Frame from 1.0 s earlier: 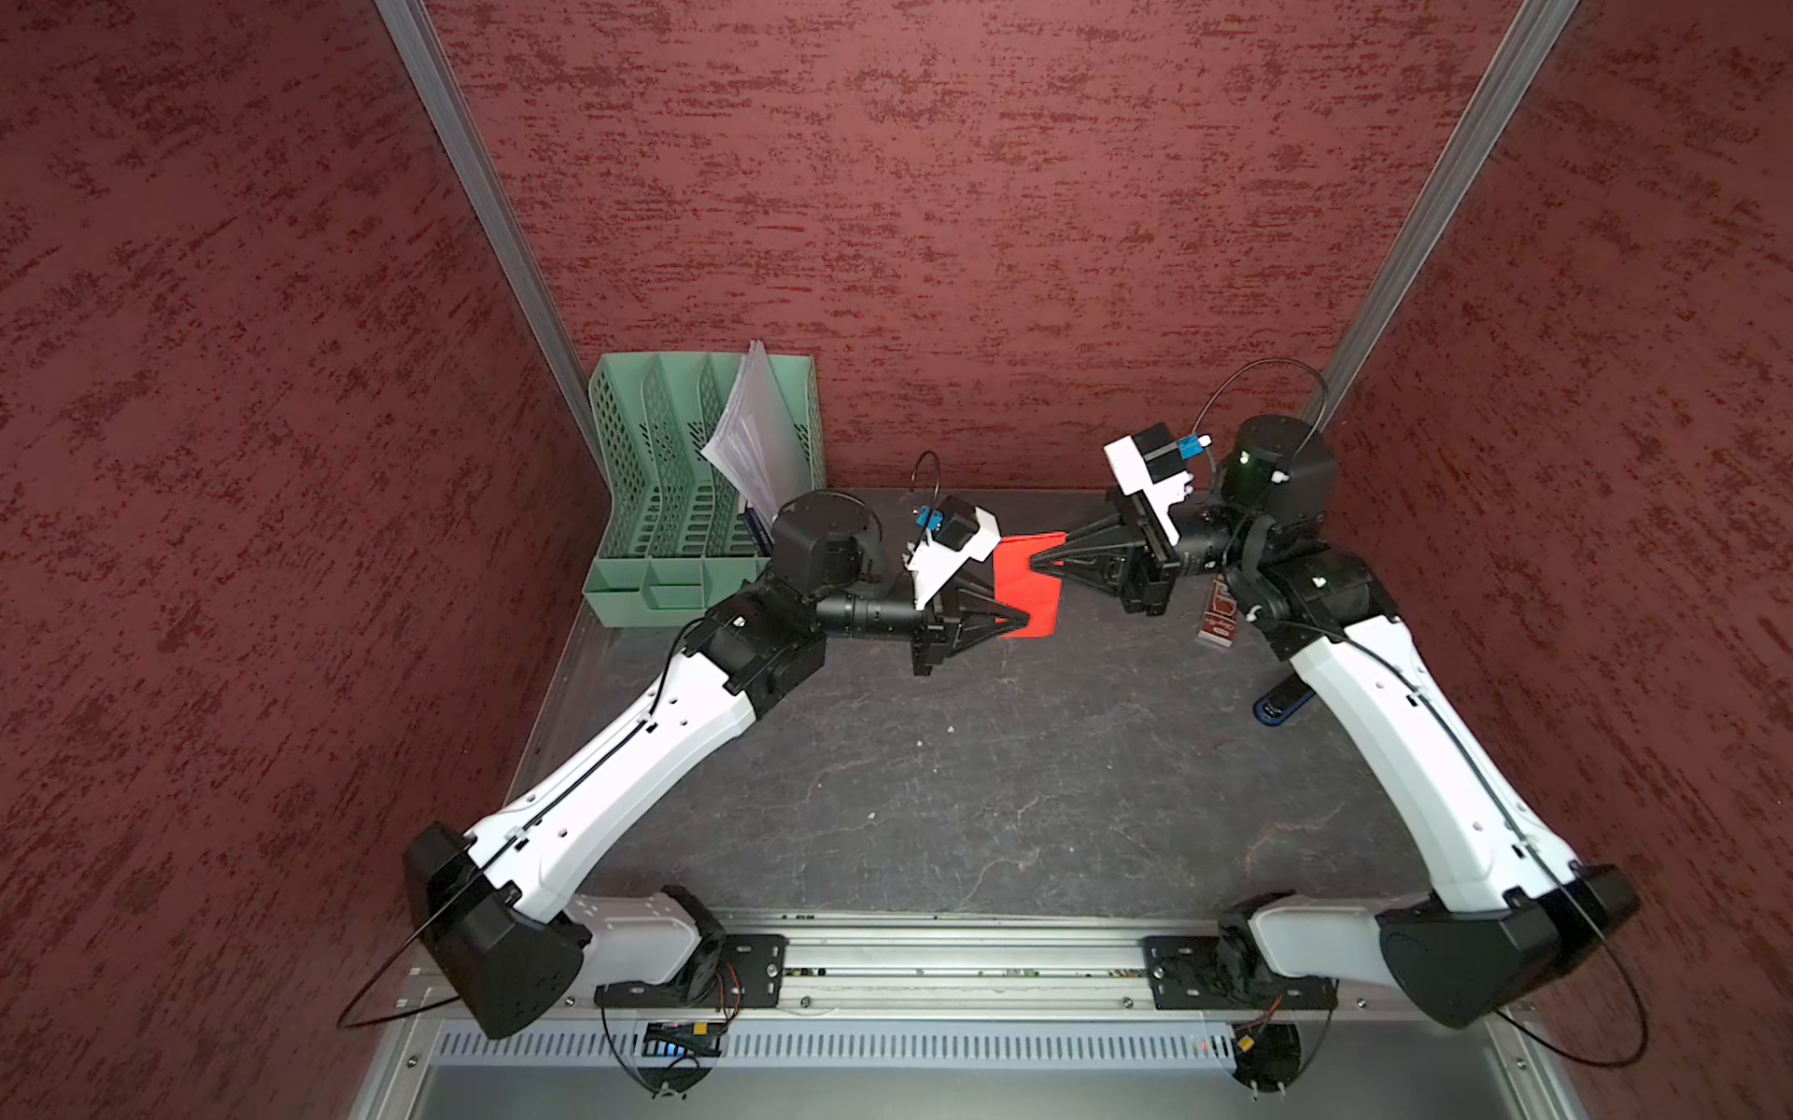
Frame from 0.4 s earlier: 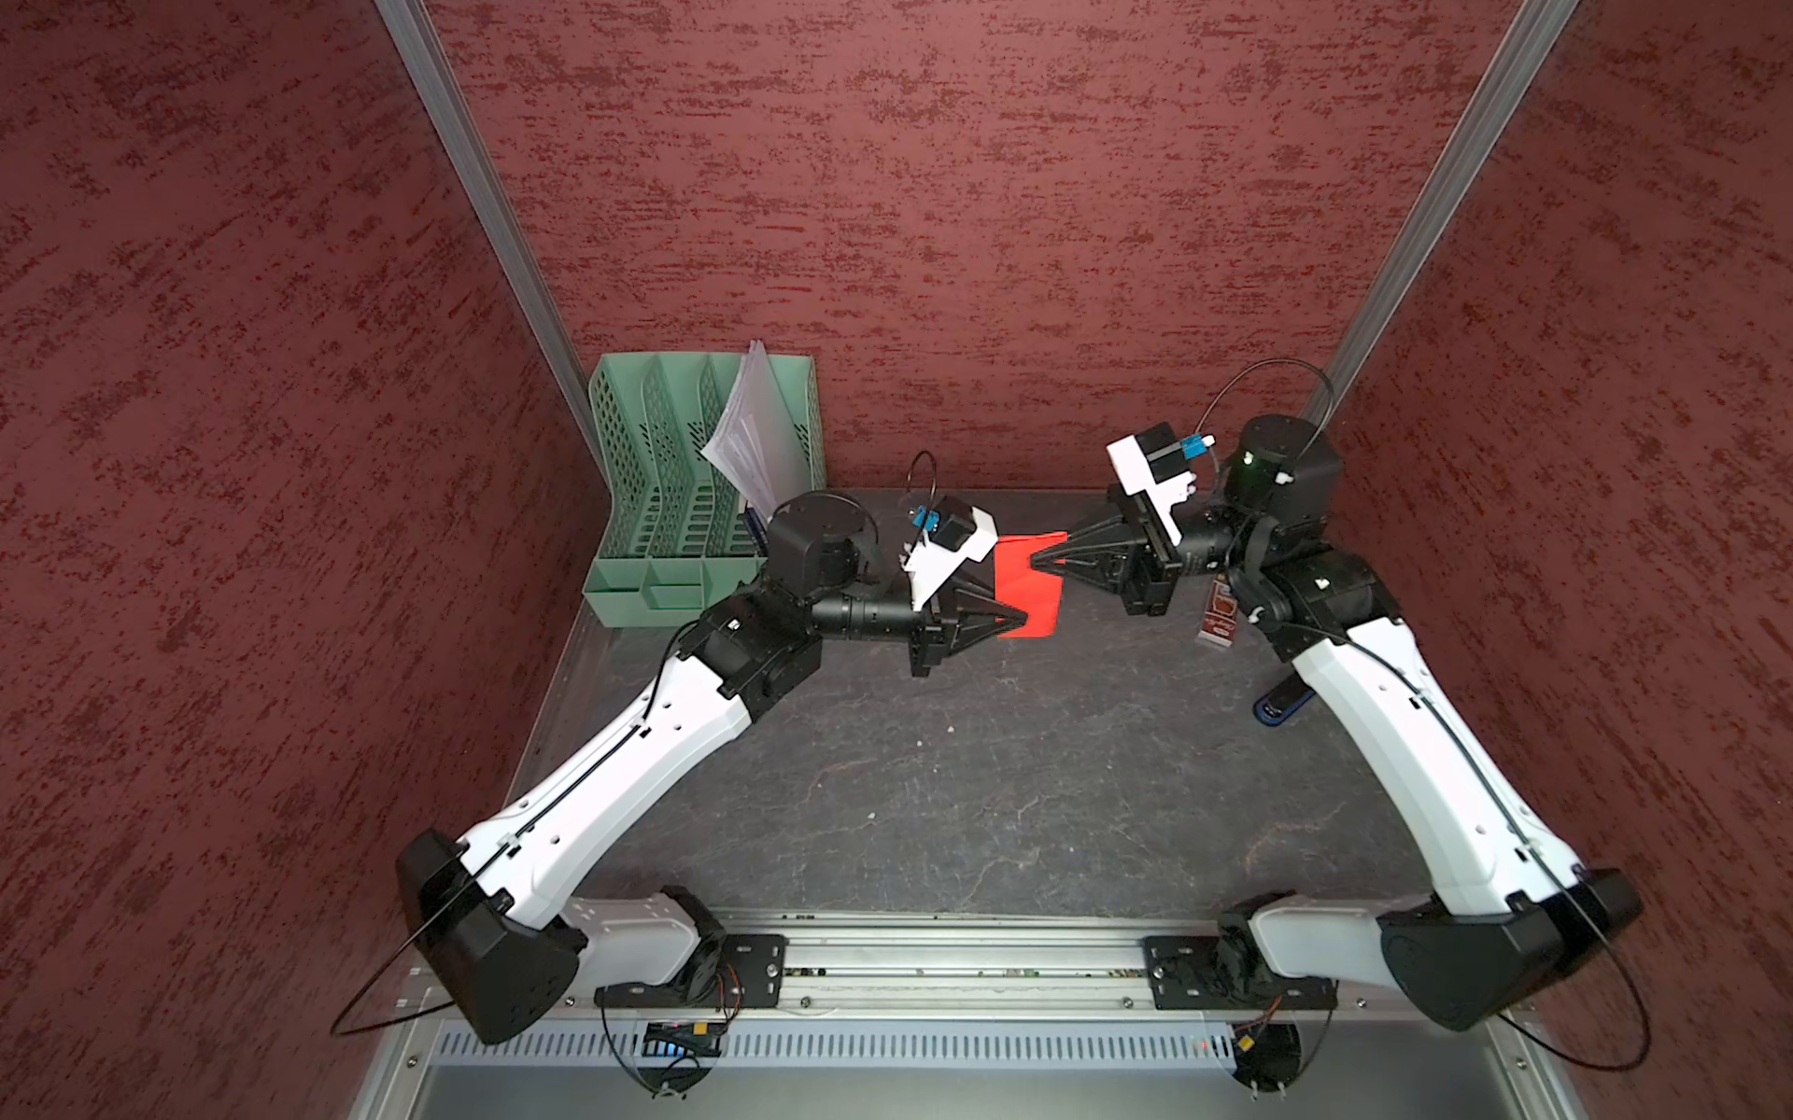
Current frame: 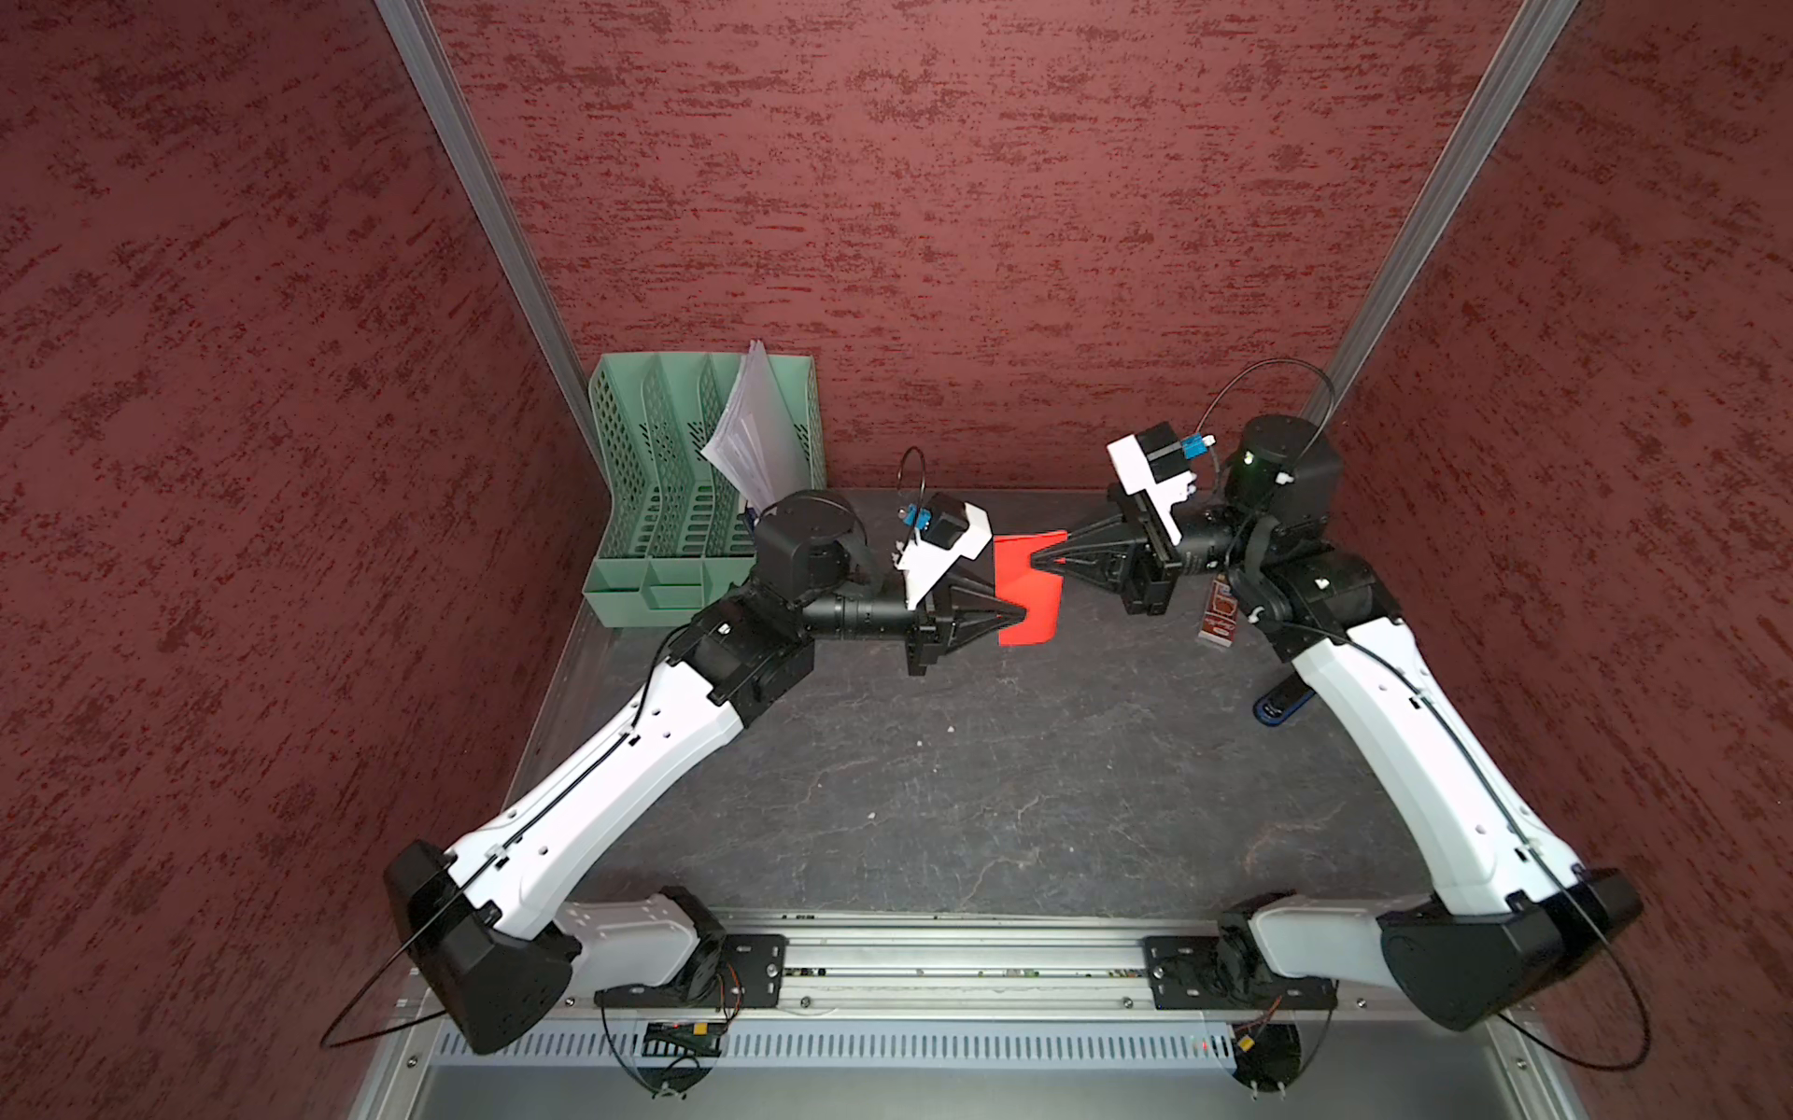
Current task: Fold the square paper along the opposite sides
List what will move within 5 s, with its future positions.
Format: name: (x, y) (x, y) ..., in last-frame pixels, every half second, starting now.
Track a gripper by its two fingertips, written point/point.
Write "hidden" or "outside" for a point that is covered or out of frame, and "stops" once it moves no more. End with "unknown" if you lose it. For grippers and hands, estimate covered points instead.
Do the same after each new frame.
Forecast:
robot's left gripper: (1022, 606)/(1023, 614) (1031, 584)/(1033, 592) (1034, 583)/(1034, 584) (1030, 586)/(1030, 586) (1024, 586)/(1024, 586) (1023, 588)/(1023, 588) (1022, 591)/(1022, 591) (1021, 591)/(1021, 591) (1008, 577)/(1008, 577) stops

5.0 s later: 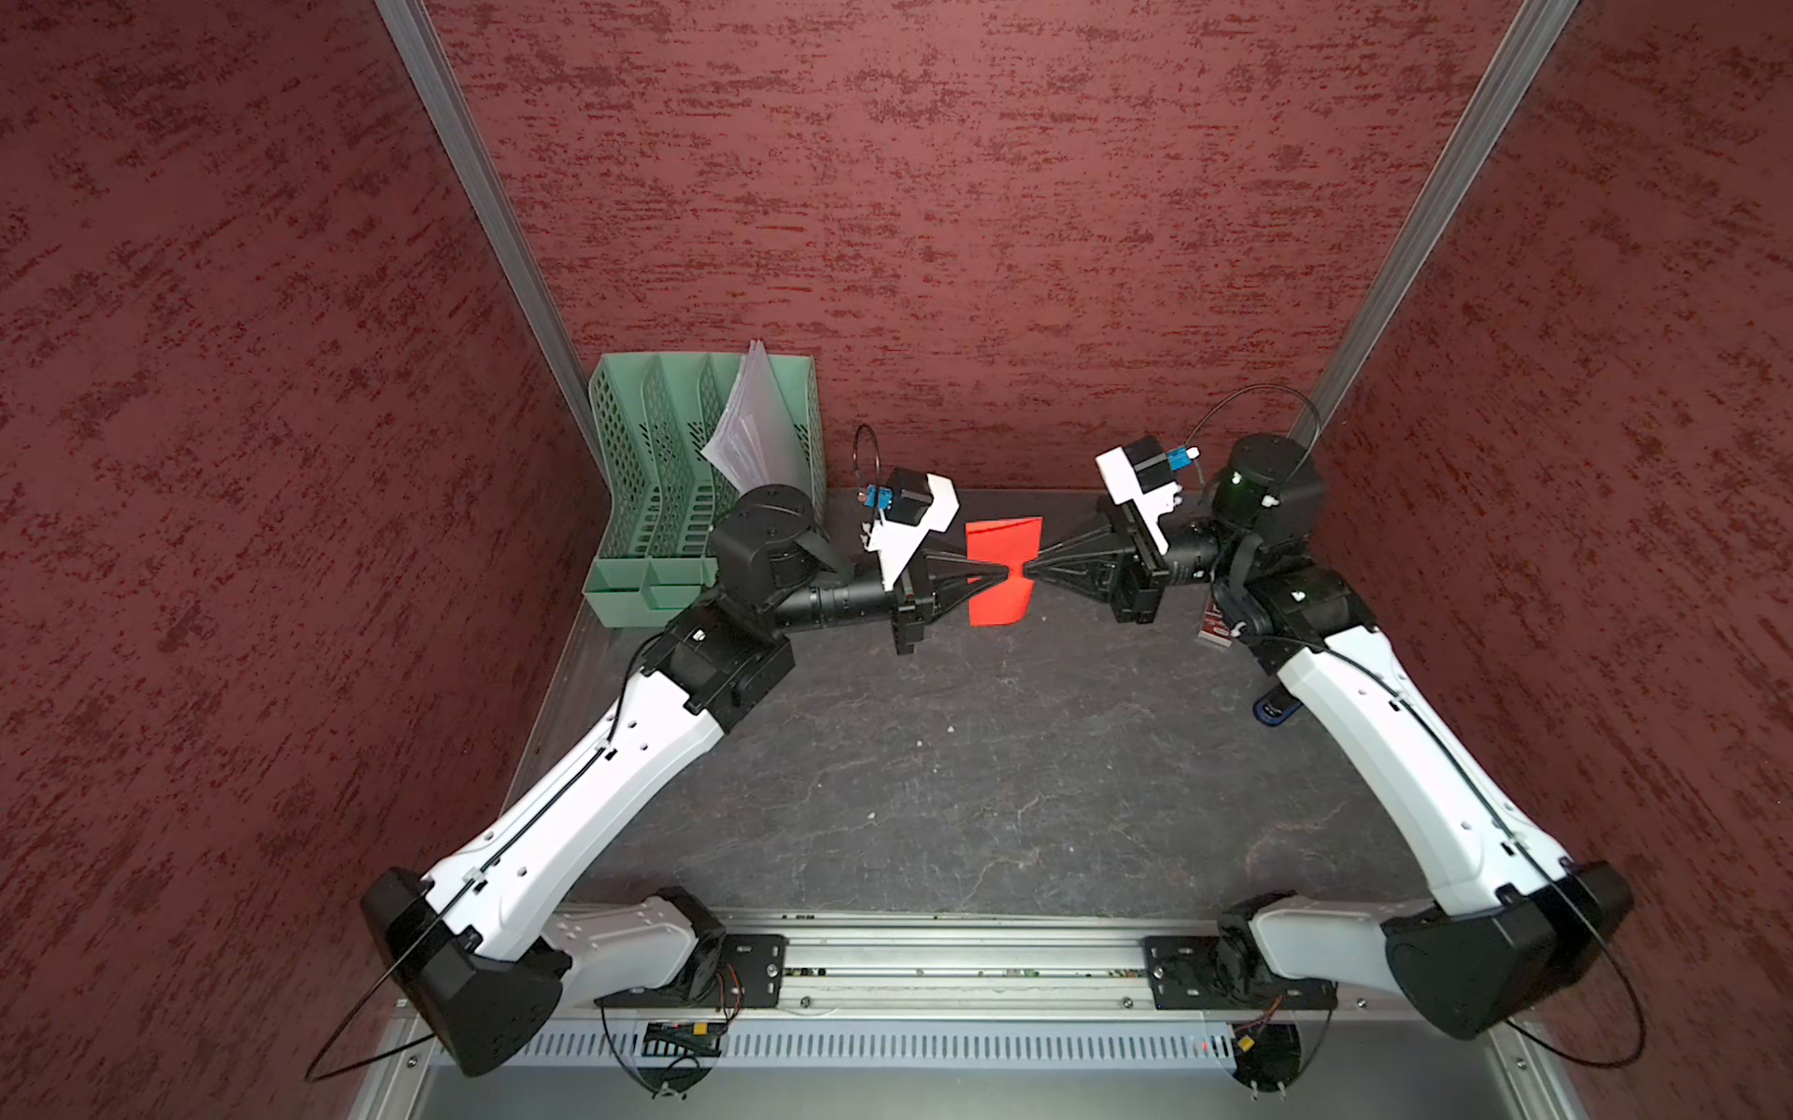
red paper: (1003, 571) (998, 555) (997, 549) (994, 549) (975, 549) (949, 669) (960, 726) stops
robot's left gripper: (1005, 570)/(1005, 570) (1004, 559)/(1004, 559) (1002, 555)/(1002, 555) (998, 552)/(998, 552) (981, 547)/(981, 547) (955, 674)/(955, 674) (967, 729)/(968, 729) (940, 716)/(986, 714) (823, 683)/(892, 689) (671, 625)/(743, 614) (686, 633)/(757, 629)
robot's right gripper: (1026, 568)/(1024, 564) (1023, 583)/(1016, 562) (1013, 584)/(1012, 584) (1015, 593)/(1011, 581) (1018, 639)/(1014, 573) (1055, 608)/(1112, 587) (1070, 639)/(1133, 626) (1074, 638)/(1137, 624) (1087, 629)/(1154, 618) (1124, 635)/(1193, 631) (1152, 636)/(1220, 643)

